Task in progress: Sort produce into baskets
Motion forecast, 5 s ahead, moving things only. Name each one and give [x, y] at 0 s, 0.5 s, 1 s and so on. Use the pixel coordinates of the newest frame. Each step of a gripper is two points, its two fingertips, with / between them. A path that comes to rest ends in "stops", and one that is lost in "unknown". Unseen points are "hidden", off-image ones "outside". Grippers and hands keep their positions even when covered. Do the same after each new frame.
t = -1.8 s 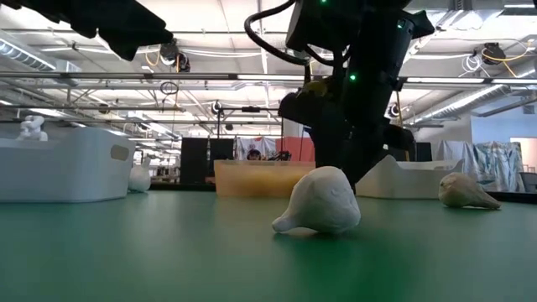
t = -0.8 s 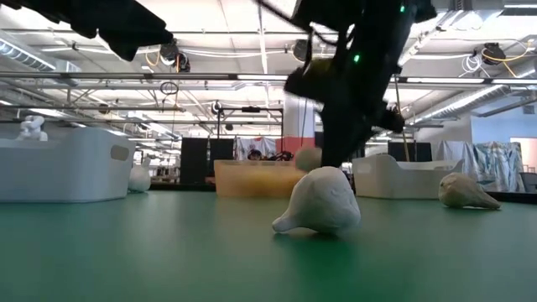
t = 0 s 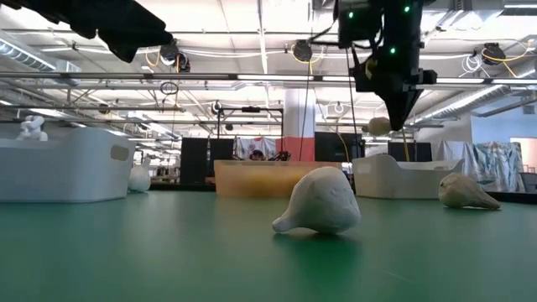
robot's left gripper: [170, 37]/[163, 26] [176, 35]/[172, 21] [174, 35]/[170, 22] [174, 35]/[169, 21] [174, 35]/[169, 21] [125, 5]/outside [71, 80]/[56, 65] [80, 65]/[71, 50] [87, 65]/[79, 51] [92, 65]/[85, 52] [93, 68]/[85, 55]
robot's right gripper: [398, 130]/[398, 130] [397, 133]/[398, 133] [402, 137]/[406, 134] [394, 138]/[402, 134] [355, 112]/[361, 119] outside outside outside outside outside outside

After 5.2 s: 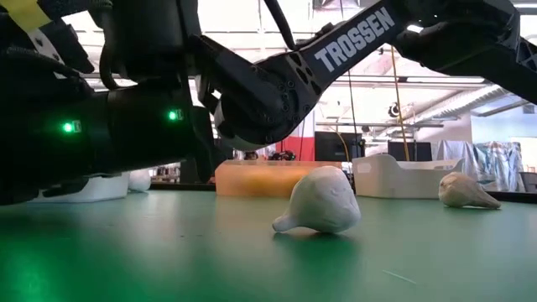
cream garlic bulb: hidden hidden hidden hidden hidden [310, 120] [346, 127] [391, 136] [404, 138] hidden hidden
robot's left gripper: [92, 71]/[85, 58] [92, 73]/[85, 60] [91, 73]/[83, 61] [91, 73]/[83, 61] [94, 73]/[87, 61] [94, 73]/[87, 61] [94, 73]/[87, 61] [100, 72]/[94, 62] [106, 67]/[100, 55] stops
robot's right gripper: outside outside outside [12, 121]/[39, 127] [209, 108]/[208, 112] [288, 118]/[287, 121] [339, 116]/[343, 118] [393, 136]/[397, 138] [402, 136]/[409, 136] [399, 136]/[408, 136] [345, 129]/[357, 132]

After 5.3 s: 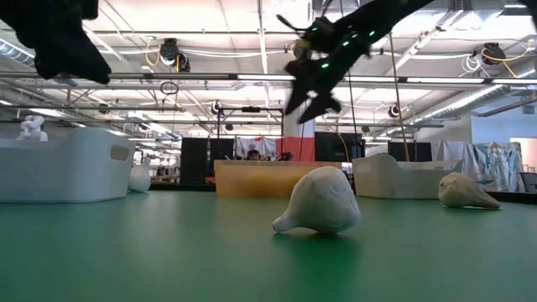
robot's left gripper: [109, 80]/[110, 71] [98, 90]/[101, 82] [96, 91]/[98, 83] [96, 90]/[99, 83] [97, 90]/[100, 82] [96, 92]/[99, 84] [96, 92]/[99, 85] [97, 92]/[99, 85] [95, 102]/[101, 97] [126, 109]/[132, 107] [136, 150]/[143, 150]
robot's right gripper: [286, 116]/[299, 124] [199, 120]/[214, 133] [152, 133]/[171, 147] [144, 141]/[162, 153] [131, 143]/[146, 151] [144, 150]/[155, 154] [146, 153]/[148, 154] [148, 153]/[148, 153] [156, 113]/[156, 113] [217, 72]/[217, 72] [240, 80]/[240, 80]

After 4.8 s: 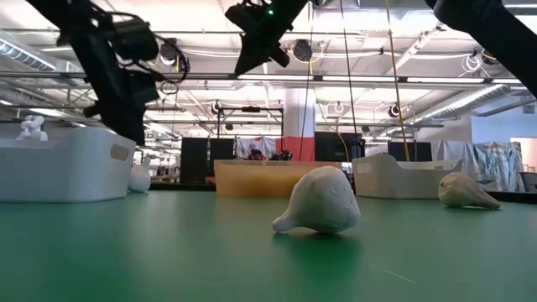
white garlic bulb: [138, 178] [139, 178] [139, 178] [141, 166] [152, 123] [164, 98] [170, 98] [174, 95] [173, 96] [193, 96] [224, 96]
robot's left gripper: [136, 143]/[143, 143] [137, 159]/[144, 160] [140, 168]/[147, 170] [144, 167]/[144, 167] [156, 110]/[156, 110] [164, 82]/[163, 82] [168, 86]/[168, 85] [173, 81]/[173, 81] [173, 82]/[173, 81] [169, 85]/[169, 81] [163, 92]/[163, 87]
robot's right gripper: [236, 74]/[236, 74] [238, 80]/[238, 80] [238, 80]/[238, 80] [237, 80]/[237, 80] [192, 99]/[192, 99] [169, 75]/[172, 81] [163, 58]/[168, 73] [164, 61]/[168, 72] [168, 71]/[169, 75] [171, 75]/[171, 75] [202, 77]/[202, 77]

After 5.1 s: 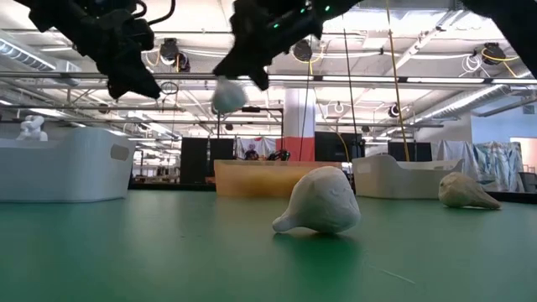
white garlic bulb: [228, 96] [308, 85] [362, 108] [384, 147] hidden hidden hidden hidden hidden hidden hidden
robot's left gripper: [159, 96]/[159, 91] [148, 115]/[148, 109] [163, 66]/[159, 57] [157, 64]/[152, 55] [157, 65]/[152, 56] [157, 65]/[151, 56] [157, 65]/[151, 56] [157, 65]/[152, 56] [165, 65]/[161, 58] stops
robot's right gripper: [211, 75]/[211, 75] [284, 73]/[284, 73] [339, 96]/[339, 96] [366, 134]/[366, 134] [376, 150]/[377, 150] [385, 148]/[391, 148] [387, 113]/[394, 120] [486, 62]/[496, 75] outside outside outside

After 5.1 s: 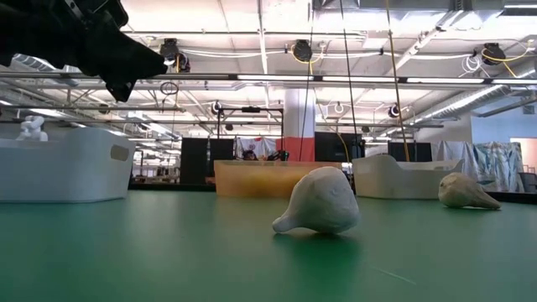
small pale garlic: hidden hidden hidden [415, 117] [387, 134] [402, 146] hidden hidden hidden hidden hidden
robot's left gripper: [166, 67]/[162, 59] [166, 70]/[163, 63] [172, 91]/[171, 86] [176, 115]/[176, 112] [193, 118]/[194, 115] [194, 128]/[195, 125] [197, 124]/[197, 122] stops
robot's right gripper: outside outside outside [403, 116]/[408, 121] [374, 139]/[380, 140] [400, 153]/[407, 150] [406, 157]/[417, 153] [400, 159]/[415, 158] [385, 151]/[399, 155] [359, 81]/[353, 105] [371, 93]/[330, 120]

